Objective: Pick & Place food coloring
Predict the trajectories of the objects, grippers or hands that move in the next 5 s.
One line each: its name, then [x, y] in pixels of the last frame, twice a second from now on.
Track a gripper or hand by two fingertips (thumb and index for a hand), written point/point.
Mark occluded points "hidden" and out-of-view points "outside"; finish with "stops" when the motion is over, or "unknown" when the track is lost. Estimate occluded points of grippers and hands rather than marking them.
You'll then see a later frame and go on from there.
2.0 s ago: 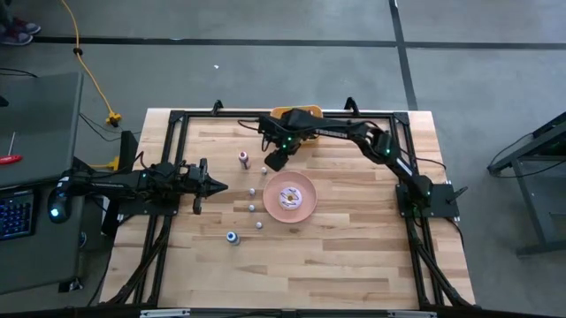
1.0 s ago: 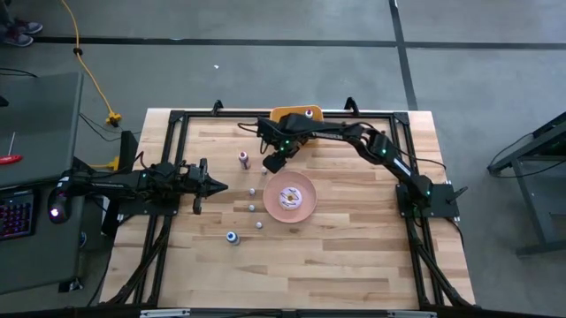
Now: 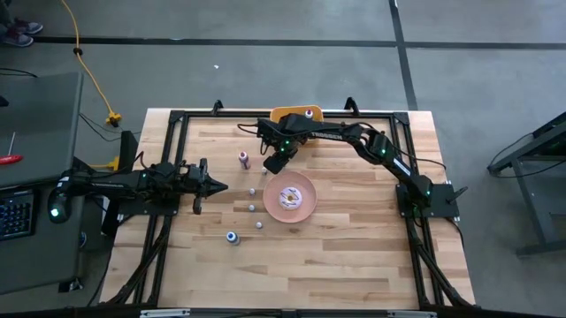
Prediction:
right gripper: [276, 156]/[280, 160] [277, 151]/[281, 154] [281, 136]/[285, 140] [288, 127]/[293, 131] [297, 124]/[302, 127] stops

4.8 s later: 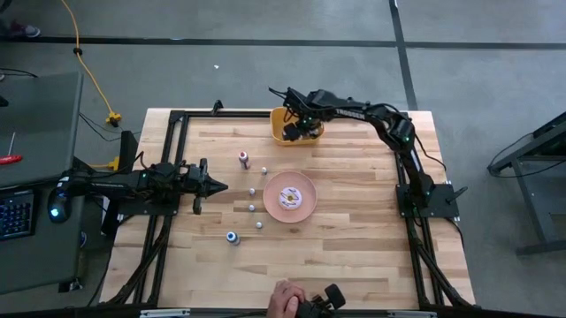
right gripper: [297, 125]/[300, 129] [297, 124]/[300, 128] [297, 124]/[300, 128] [296, 122]/[301, 130] [292, 126]/[299, 133] [285, 135]/[294, 140] [275, 145]/[285, 148] [268, 154]/[278, 155] [264, 162]/[275, 163] [262, 169]/[272, 169] [261, 170]/[271, 169]

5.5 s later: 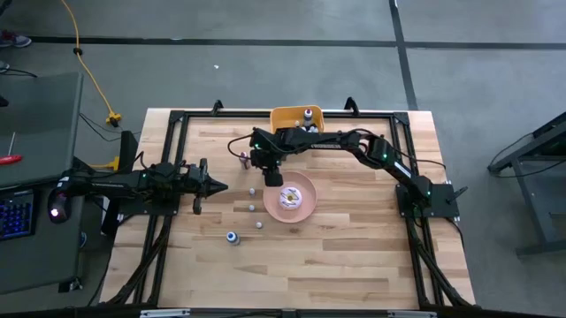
right gripper: [260, 170]/[270, 170] [262, 170]/[267, 170] [262, 170]/[267, 170] [261, 159]/[266, 160] [270, 136]/[275, 139] [280, 126]/[283, 130] [284, 132]/[288, 136] [286, 135]/[290, 139] [284, 132]/[291, 139] [279, 132]/[287, 137] [270, 154]/[279, 157]

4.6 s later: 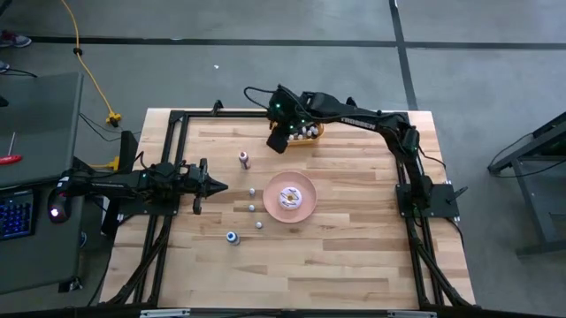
right gripper: [278, 132]/[287, 137] [268, 159]/[278, 163] [264, 185]/[274, 187] [261, 212]/[271, 211] [258, 223]/[269, 221] [257, 224]/[268, 222] [256, 225]/[266, 223] [256, 226]/[265, 224] stops

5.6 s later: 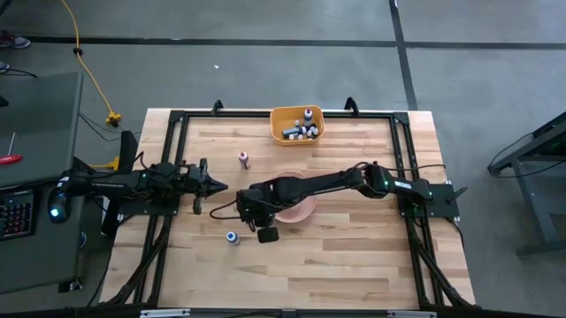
right gripper: [255, 223]/[260, 221] [266, 191]/[271, 191] [277, 160]/[282, 161] [287, 129]/[293, 132] [289, 127]/[294, 130] [291, 125]/[295, 129] [291, 129]/[296, 132] [292, 133]/[297, 137] [292, 134]/[298, 139] [289, 130]/[297, 136] [286, 131]/[295, 136]
human hand: outside outside outside outside outside [294, 311]/[302, 307] [293, 313]/[301, 309] [293, 316]/[301, 311] [293, 316]/[301, 312] [295, 316]/[304, 314] [298, 316]/[309, 316]

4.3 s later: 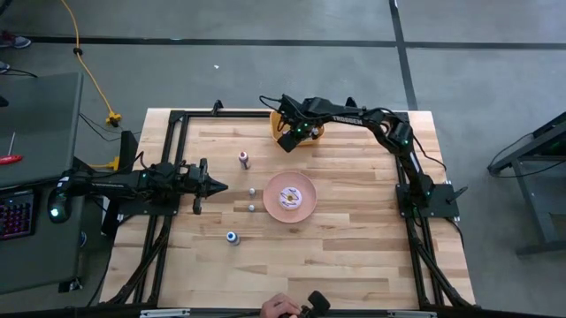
right gripper: [290, 133]/[298, 140] [288, 125]/[296, 132] [283, 139]/[293, 143] [278, 163]/[288, 163] [269, 176]/[279, 175] [260, 188]/[271, 187] [252, 198]/[263, 197] [250, 197]/[260, 196] [248, 196]/[259, 195] stops

